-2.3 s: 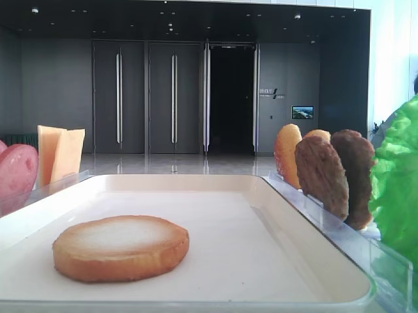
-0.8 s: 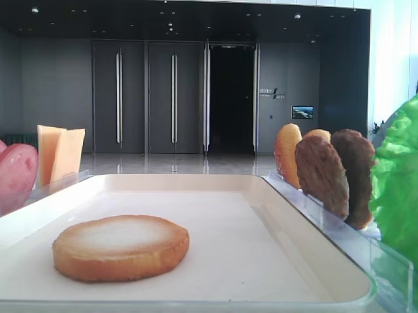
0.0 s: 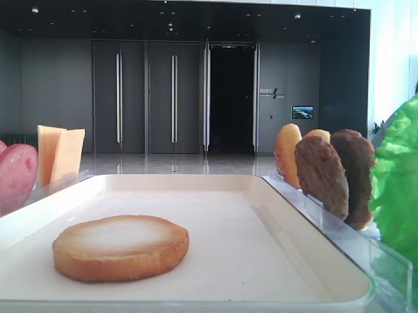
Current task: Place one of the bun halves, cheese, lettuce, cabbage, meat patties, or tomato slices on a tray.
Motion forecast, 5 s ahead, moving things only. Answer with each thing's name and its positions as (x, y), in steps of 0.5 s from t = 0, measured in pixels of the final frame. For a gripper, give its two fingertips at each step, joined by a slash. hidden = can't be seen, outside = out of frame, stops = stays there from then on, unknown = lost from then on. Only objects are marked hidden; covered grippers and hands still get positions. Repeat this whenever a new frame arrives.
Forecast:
green lettuce leaf: (406, 186) (406, 186) (406, 186) (406, 186) (406, 180) (399, 126) (373, 66) (192, 54) hidden hidden (5, 36)
robot's right gripper: outside outside outside (408, 79)/outside outside outside outside outside outside outside outside

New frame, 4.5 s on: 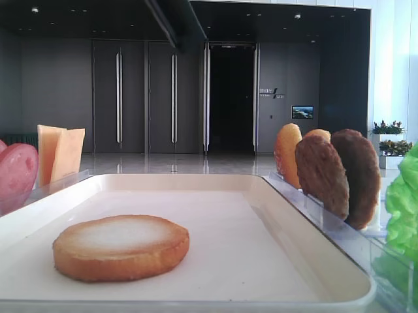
green lettuce leaf: hidden (5, 36) (10, 150) (34, 165) (59, 179) (81, 192) (96, 196) (110, 201) (115, 213) (121, 231) (121, 231)
flat toasted bun half: (121, 248) (121, 248) (121, 248) (121, 248) (121, 248) (122, 248) (126, 247) (130, 247) stops
robot's right gripper: outside outside (11, 84)/(13, 86) (70, 103)/(71, 105) (78, 113)/(80, 114) (94, 122)/(95, 123) (116, 132)/(117, 133) (138, 147)/(140, 147) (119, 144)/(163, 156) (160, 135)/(202, 141) outside

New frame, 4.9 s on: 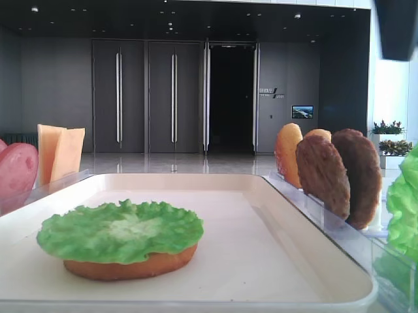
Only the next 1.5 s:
robot's right gripper: (382, 52)/(410, 53) outside stops

